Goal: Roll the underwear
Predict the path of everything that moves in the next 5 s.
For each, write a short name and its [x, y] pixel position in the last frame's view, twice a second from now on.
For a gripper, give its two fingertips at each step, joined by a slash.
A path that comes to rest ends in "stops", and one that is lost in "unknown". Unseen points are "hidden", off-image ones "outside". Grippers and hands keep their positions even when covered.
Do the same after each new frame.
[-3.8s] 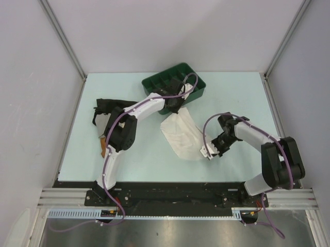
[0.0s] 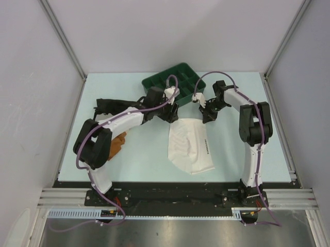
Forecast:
white underwear: [190, 145] [190, 145] [190, 145] [190, 145] [190, 145] [190, 145] [190, 146] [191, 149] [191, 154] [192, 156] [193, 158]
robot's left gripper: [171, 114]/[178, 119] [180, 115]/[185, 122] [183, 117]/[187, 124] [183, 118]/[186, 124] [184, 120]/[184, 121] [183, 120]/[183, 120] [184, 123]/[184, 123] [184, 130]/[184, 130] [184, 142]/[184, 142] [186, 154]/[186, 154] [188, 162]/[188, 162]
robot's right gripper: [203, 123]/[203, 123] [202, 120]/[202, 120] [202, 121]/[202, 121] [203, 119]/[203, 119] [203, 119]/[203, 119] [203, 119]/[203, 119] [205, 123]/[205, 123] [208, 131]/[208, 131] [209, 142]/[209, 142] [211, 152]/[211, 152] [214, 158]/[214, 158]

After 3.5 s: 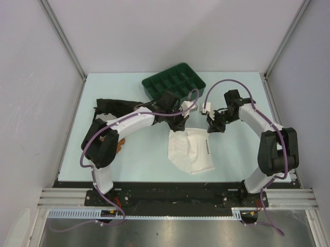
white underwear: [191, 150] [191, 154] [192, 157] [193, 158] [193, 159] [194, 159] [193, 159] [193, 159] [194, 157] [194, 155] [197, 148]
robot's left gripper: [184, 130]/[184, 130] [184, 143]/[184, 143] [186, 154]/[186, 154] [188, 163]/[188, 163] [189, 167]/[189, 167] [188, 171]/[189, 172] [174, 151]/[181, 158] [163, 145]/[171, 149] [167, 147]/[173, 150] [161, 140]/[169, 142] [150, 133]/[162, 136]
robot's right gripper: [208, 132]/[208, 132] [210, 143]/[210, 143] [211, 152]/[211, 152] [214, 159]/[214, 159] [214, 164]/[214, 164] [215, 167]/[215, 167] [216, 164]/[216, 157] [208, 146]/[210, 140] [206, 147]/[207, 145] [205, 141]/[205, 141] [208, 129]/[208, 129]

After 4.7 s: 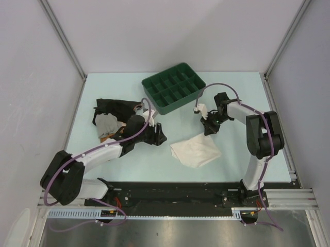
white underwear: [196, 151] [198, 146] [200, 143] [200, 143] [200, 143] [200, 143] [200, 143] [200, 146] stops
robot's left gripper: [157, 135]/[166, 138] [151, 131]/[163, 135] [145, 121]/[158, 129] [147, 125]/[159, 134] [150, 127]/[161, 136] [160, 136]/[169, 148] [174, 154]/[178, 171] [189, 160]/[191, 177] [201, 157]/[203, 171] [200, 155]/[203, 165] [200, 153]/[202, 160]
robot's right gripper: [205, 135]/[205, 135] [211, 128]/[211, 127] [219, 121]/[221, 115] [220, 148]/[216, 137] [217, 150]/[212, 142] [216, 153]/[213, 148] [215, 152]/[215, 152] [213, 161]/[213, 161] [212, 158]/[212, 158] stops

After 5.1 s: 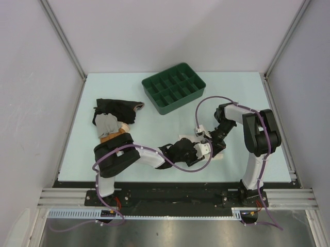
white underwear: [201, 148] [201, 147] [200, 147] [199, 146] [199, 146] [199, 145] [200, 146] [205, 150] stops
robot's left gripper: [200, 154]/[202, 159] [201, 155]/[201, 155] [199, 152]/[199, 152] [199, 152]/[199, 152] [199, 151]/[200, 152] [184, 141]/[190, 145] [182, 155]/[186, 168] [197, 151]/[199, 165] [200, 154]/[201, 164] [203, 159]/[203, 159] [205, 157]/[205, 157]
robot's right gripper: [212, 157]/[212, 157] [214, 152]/[214, 149] [216, 152]/[214, 145] [211, 159]/[208, 152] [211, 157]/[209, 153] [209, 154]/[209, 154] [209, 156]/[209, 156] [211, 160]/[211, 160] [212, 160]/[212, 160] [213, 160]/[213, 159] [225, 147]/[226, 143]

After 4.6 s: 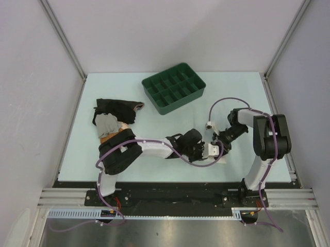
white underwear: [207, 153] [204, 151] [201, 150] [201, 150] [200, 149] [207, 151] [214, 153] stops
robot's left gripper: [204, 159]/[204, 159] [203, 155]/[203, 155] [202, 155]/[202, 155] [202, 155]/[202, 155] [201, 147]/[203, 151] [195, 137]/[198, 148] [206, 145]/[206, 156] [202, 146]/[202, 157] [203, 144]/[204, 155] [207, 154]/[206, 163] [205, 154]/[205, 162]
robot's right gripper: [215, 158]/[215, 156] [225, 152]/[225, 145] [215, 164]/[211, 154] [213, 162]/[210, 153] [212, 157]/[211, 157] [216, 155]/[216, 155] [219, 157]/[219, 157] stops

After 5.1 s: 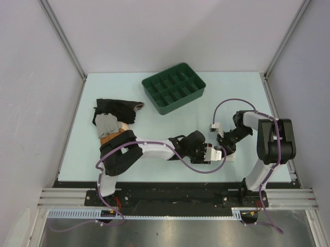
white underwear: [215, 154] [216, 155] [216, 155] [212, 152] [208, 150] [207, 149] [206, 149] [213, 150] [222, 153] [227, 154] [227, 153]
robot's left gripper: [205, 154]/[205, 161] [207, 156]/[207, 157] [207, 158]/[207, 158] [206, 153]/[206, 153] [208, 153]/[208, 153] [208, 153]/[208, 153] [208, 152]/[208, 152] [196, 137]/[199, 142] [209, 147]/[208, 159] [215, 149]/[213, 158] [216, 150]/[215, 153]
robot's right gripper: [219, 157]/[219, 157] [219, 157]/[219, 157] [224, 154]/[225, 150] [231, 154]/[232, 147] [220, 166]/[218, 156] [220, 162]/[218, 152] [219, 158]/[218, 152] [221, 155]/[221, 154] [225, 155]/[225, 154] stops

